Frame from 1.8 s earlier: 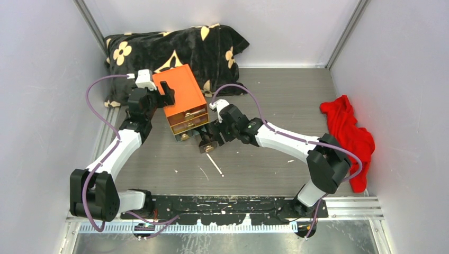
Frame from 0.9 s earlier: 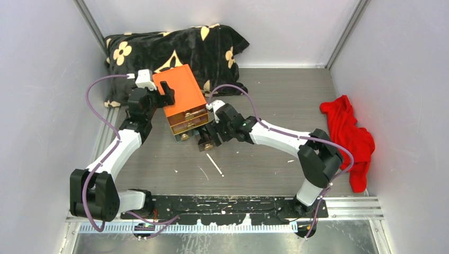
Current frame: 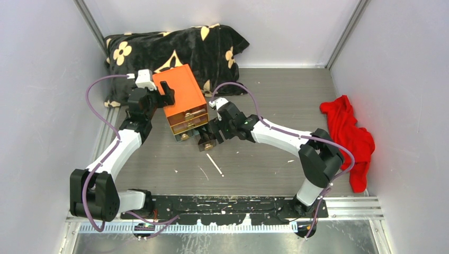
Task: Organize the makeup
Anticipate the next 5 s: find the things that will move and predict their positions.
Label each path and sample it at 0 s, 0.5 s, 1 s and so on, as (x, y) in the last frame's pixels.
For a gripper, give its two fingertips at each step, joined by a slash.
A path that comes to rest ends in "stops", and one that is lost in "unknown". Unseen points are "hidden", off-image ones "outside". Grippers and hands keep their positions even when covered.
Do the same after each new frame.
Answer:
small clear drawer with gold knob: (205, 138) (205, 138) (205, 138) (205, 138) (205, 138) (205, 138) (203, 135) (199, 129) (196, 126) stops
robot's right gripper: (218, 137)/(232, 128) (214, 136)/(228, 127) (213, 136)/(227, 127) (213, 137)/(227, 128) (223, 134)/(223, 134) (210, 149)/(210, 149) (209, 144)/(209, 144) (202, 131)/(202, 131) (202, 128)/(202, 128) (203, 127)/(203, 127) (190, 140)/(201, 130)

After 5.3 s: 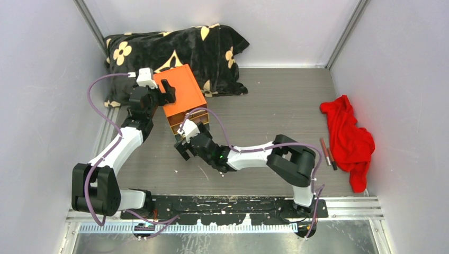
small clear drawer with gold knob: (196, 126) (196, 126) (196, 126) (196, 126) (196, 126) (196, 126) (196, 126) (196, 126) (196, 126) (201, 125) (205, 123)
robot's left gripper: (155, 90)/(173, 88) (155, 90)/(173, 88) (155, 90)/(173, 88) (155, 89)/(173, 87) (155, 89)/(173, 87) (157, 89)/(174, 87) (155, 97)/(173, 95) (139, 103)/(151, 99) (154, 119)/(154, 119) (166, 122)/(167, 122) (174, 118)/(175, 118)
robot's right gripper: (181, 146)/(196, 132) (176, 142)/(192, 130) (177, 143)/(193, 132) (185, 137)/(188, 135) (192, 143)/(200, 138) (188, 148)/(197, 143) (193, 146)/(203, 141) (205, 146)/(214, 141) (214, 146)/(225, 141) (218, 145)/(230, 140) (219, 147)/(233, 141)

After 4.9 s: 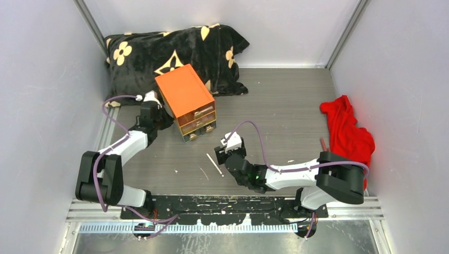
orange drawer organizer: (187, 102) (190, 102) (194, 102) stops
small clear drawer with gold knob: (205, 123) (209, 121) (212, 119) (213, 119) (213, 119) (213, 119) hidden hidden hidden hidden hidden
small clear drawer with gold knob: (189, 131) (195, 130) (201, 129) (201, 129) (201, 129) (201, 129) (201, 129) (201, 129) (201, 129) (202, 130) (204, 132)
robot's left gripper: (173, 118)/(173, 117) (179, 126)/(184, 124) (161, 99)/(174, 97) (175, 87)/(187, 86) (177, 85)/(191, 86) stops
robot's right gripper: (218, 147)/(232, 141) (221, 143)/(236, 136) (215, 146)/(228, 137) (213, 146)/(226, 137) (211, 147)/(223, 138) (208, 142)/(220, 133) (203, 144)/(214, 134) (201, 137)/(212, 128) (204, 136)/(212, 129) (204, 136)/(210, 131) (207, 139)/(214, 134)

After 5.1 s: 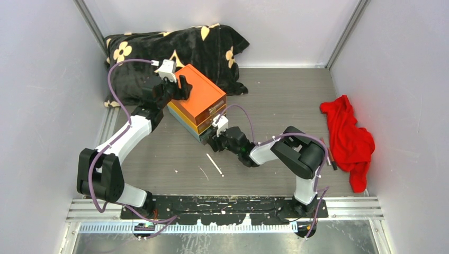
small clear drawer with gold knob: (205, 133) (212, 136) (220, 139) stops
robot's right gripper: (208, 140)/(215, 134) (218, 147)/(225, 142) (227, 148)/(234, 144) (232, 157)/(240, 152) (222, 159)/(231, 151) (218, 169)/(225, 161) (216, 176)/(223, 169) (218, 172)/(219, 172) (223, 163)/(224, 163) (233, 144)/(234, 143) (232, 145)/(232, 145)

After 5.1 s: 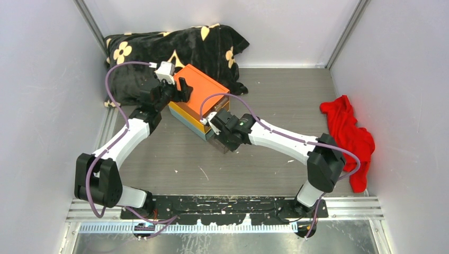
robot's right gripper: (231, 146)/(232, 146) (229, 145)/(230, 145) (229, 142)/(230, 142) (227, 142)/(228, 141) (220, 138)/(224, 133) (231, 132)/(246, 122) (263, 128)/(284, 126) (292, 137)/(311, 143) (307, 144)/(322, 154) (314, 137)/(329, 148) (311, 138)/(325, 149)

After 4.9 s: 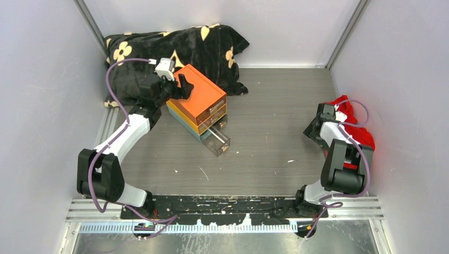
red lip gloss with silver cap: (326, 152) (326, 152) (324, 151) (323, 151) (314, 150) (306, 148) (277, 141) (245, 131) (224, 137) (214, 134) (219, 131)
robot's right gripper: (311, 138)/(326, 148) (311, 137)/(324, 148) (313, 131)/(326, 142) (313, 135)/(326, 146) (315, 138)/(322, 144) (315, 139)/(316, 140) (287, 121)/(288, 121) (245, 112)/(246, 112) (223, 119)/(225, 119) (216, 114)/(218, 114) (221, 111)/(223, 111)

